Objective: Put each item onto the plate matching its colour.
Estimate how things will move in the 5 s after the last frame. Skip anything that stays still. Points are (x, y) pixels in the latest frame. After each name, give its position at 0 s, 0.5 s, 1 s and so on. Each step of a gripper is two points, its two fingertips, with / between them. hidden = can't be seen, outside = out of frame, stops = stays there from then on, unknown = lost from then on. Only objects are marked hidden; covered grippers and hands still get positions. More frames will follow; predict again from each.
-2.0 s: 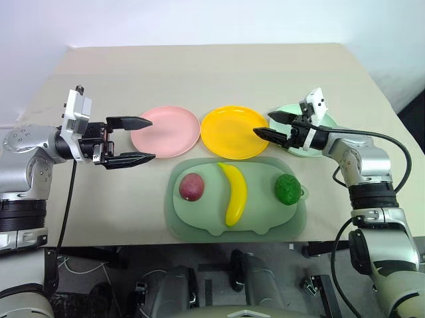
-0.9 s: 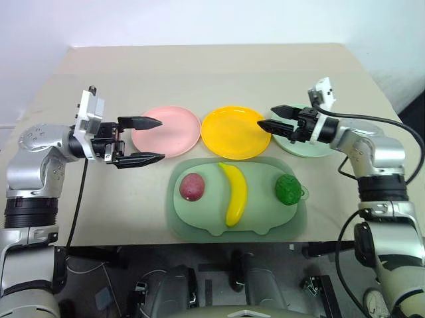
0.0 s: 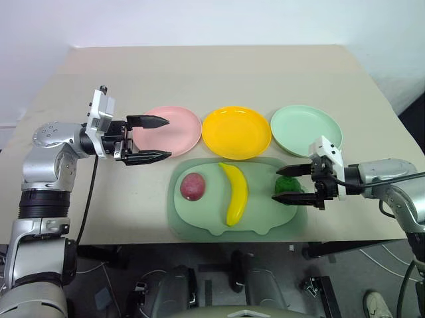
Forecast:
bumpy green fruit: (288, 189) (288, 186) (284, 185) (288, 190) (294, 172) (300, 137) (303, 130) hidden (304, 132) stops
right gripper: (276, 172)/(271, 197) (275, 170)/(270, 196) (276, 168)/(272, 195) (274, 175)/(273, 203) (281, 163)/(277, 183) (293, 130)/(282, 140) (306, 112)/(284, 119) (261, 121)/(249, 139) (247, 131)/(229, 143) (248, 153)/(227, 163) (250, 175)/(226, 183)

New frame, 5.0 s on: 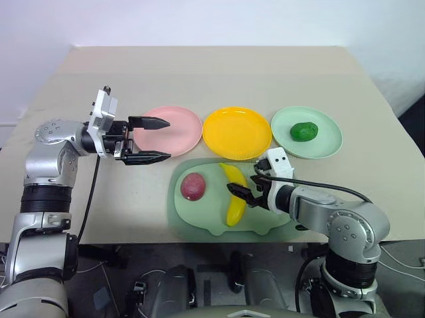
yellow banana: (236, 193) (242, 195) (244, 169) (258, 113) (247, 122) (241, 131) stops
left gripper: (171, 125)/(171, 156) (169, 124)/(170, 155) (169, 124)/(170, 155) (169, 123)/(171, 154) (170, 122)/(171, 153) (170, 121)/(173, 152) (172, 121)/(176, 152) (177, 122)/(180, 153) (190, 142)/(195, 173) (197, 150)/(210, 178) (197, 160)/(209, 182)
right gripper: (250, 177)/(226, 185) (246, 178)/(230, 184) (248, 153)/(232, 156) (268, 103)/(252, 100) (258, 109)/(240, 110) (255, 110)/(235, 110) (257, 98)/(244, 105) (272, 143)/(268, 164) (274, 150)/(272, 176) (270, 139)/(268, 164) (268, 138)/(267, 163)

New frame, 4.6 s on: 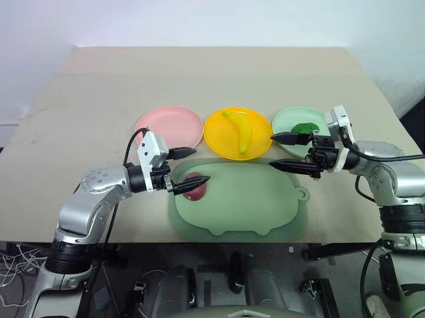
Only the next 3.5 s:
reddish-purple round fruit: (193, 187) (193, 186) (192, 179) (179, 146) (163, 126) (163, 129) stops
left gripper: (197, 151)/(211, 177) (197, 162)/(209, 184) (194, 164)/(205, 181) (179, 132)/(191, 145) (160, 112)/(174, 119) (142, 94)/(163, 106) (185, 148)/(195, 174) (176, 154)/(177, 184)
right gripper: (270, 138)/(268, 163) (268, 138)/(267, 163) (267, 138)/(266, 162) (267, 137)/(266, 162) (266, 137)/(264, 161) (266, 137)/(264, 161) (263, 135)/(260, 159) (262, 145)/(261, 170)

